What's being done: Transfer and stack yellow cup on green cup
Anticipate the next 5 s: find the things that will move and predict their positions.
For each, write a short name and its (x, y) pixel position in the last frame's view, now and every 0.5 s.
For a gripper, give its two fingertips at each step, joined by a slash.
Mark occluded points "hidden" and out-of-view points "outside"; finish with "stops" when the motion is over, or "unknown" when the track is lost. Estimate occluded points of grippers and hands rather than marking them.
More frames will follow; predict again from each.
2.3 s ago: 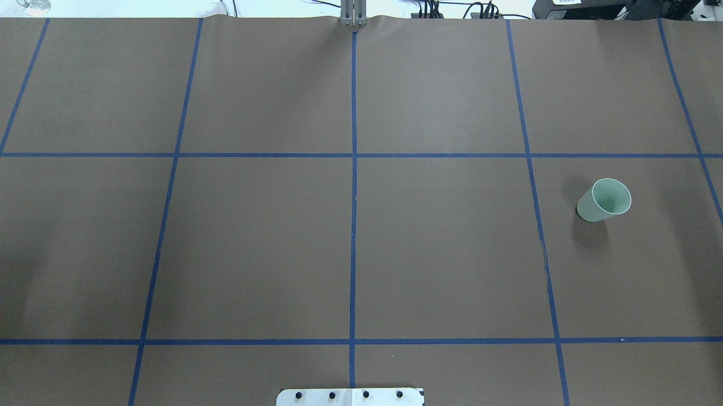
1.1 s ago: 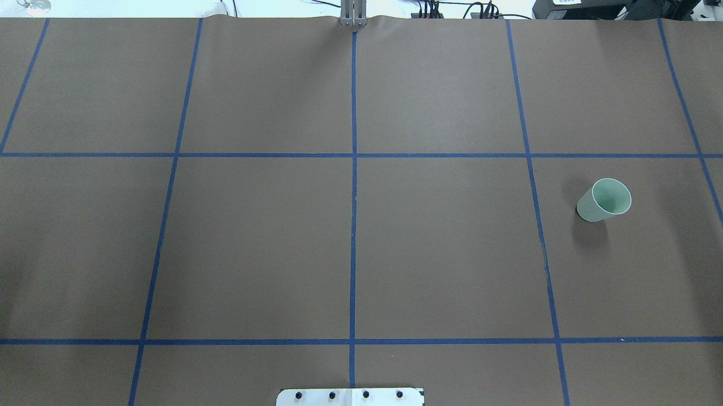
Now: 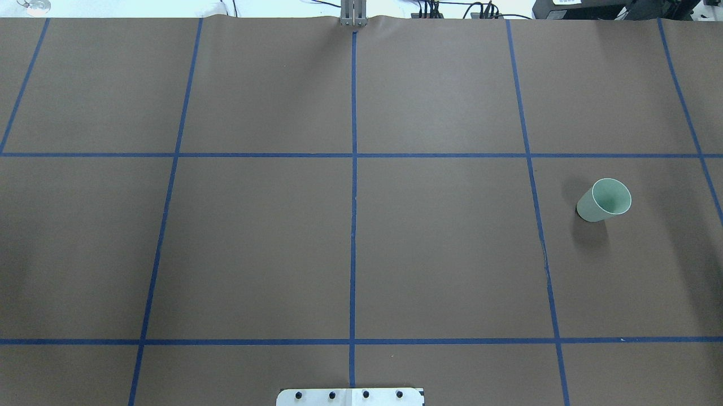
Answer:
yellow cup: hidden hidden hidden hidden hidden hidden (91, 45) (174, 80) (258, 115) (304, 132) (322, 136)
robot's left gripper: outside outside outside outside outside outside (112, 35)/(127, 60) (184, 66)/(195, 93) (278, 110)/(291, 138) (319, 121)/(331, 153) (332, 121)/(342, 157)
robot's right gripper: outside outside outside outside outside outside outside outside outside (641, 93)/(677, 90) (489, 77)/(535, 83)

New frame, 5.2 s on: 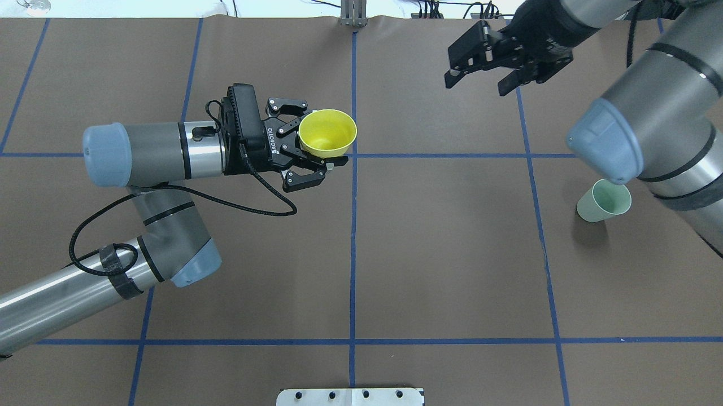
yellow cup: (328, 138) (332, 145) (331, 149) (330, 150) (330, 150) (329, 150) (328, 150) (328, 149) (333, 144) (387, 123) (448, 99)
robot's left gripper: (336, 123)/(346, 159) (341, 132)/(350, 168) (339, 136)/(348, 171) (339, 138)/(347, 173) (339, 138)/(347, 173) (338, 138)/(347, 174) (338, 139)/(346, 174) (338, 138)/(347, 175) (331, 134)/(342, 182) (328, 136)/(340, 183) (312, 118)/(328, 163)
robot's right gripper: (445, 85)/(495, 92) (366, 119)/(420, 123) (352, 133)/(405, 133) (346, 139)/(398, 135) (334, 147)/(383, 141) (334, 152)/(368, 148) (344, 151)/(350, 150) (341, 148)/(345, 148) (347, 146)/(349, 146) (389, 124)/(391, 124) (472, 87)/(474, 87)

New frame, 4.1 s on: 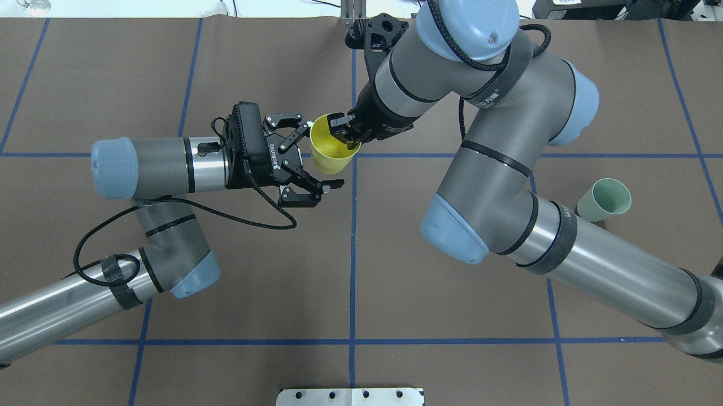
yellow cup: (334, 143) (396, 119) (458, 95) (515, 85) (559, 113) (601, 140) (634, 158) (632, 168) (632, 180) (633, 188) (631, 188)
robot's left gripper: (331, 134)/(342, 182) (328, 136)/(339, 183) (302, 110)/(319, 153) (199, 63)/(228, 95) (26, 42)/(64, 66) outside outside outside outside stops
robot's right gripper: (350, 144)/(352, 144) (401, 119)/(403, 119) (484, 83)/(486, 83) (531, 92)/(533, 92) (574, 117)/(576, 117) (611, 141)/(613, 141) (644, 157)/(646, 157) (652, 168)/(654, 167) (641, 180)/(643, 179) (644, 188)/(646, 187) (642, 188)/(644, 188)

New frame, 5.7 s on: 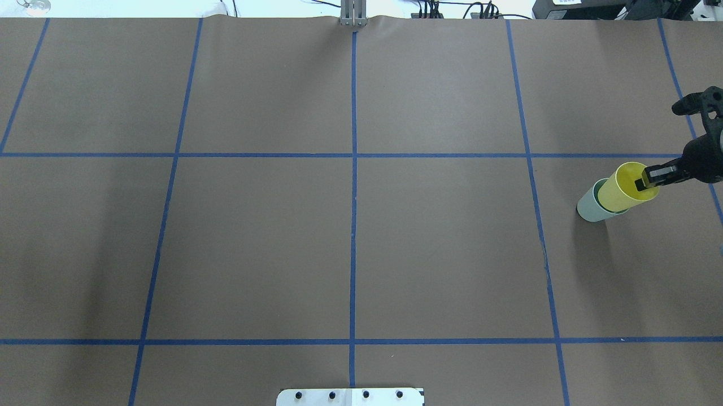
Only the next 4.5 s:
yellow cup: (627, 186) (621, 190) (615, 194) stops
robot's right gripper: (637, 186)/(639, 186) (625, 186)/(649, 182) (631, 184)/(668, 176) outside outside outside outside stops

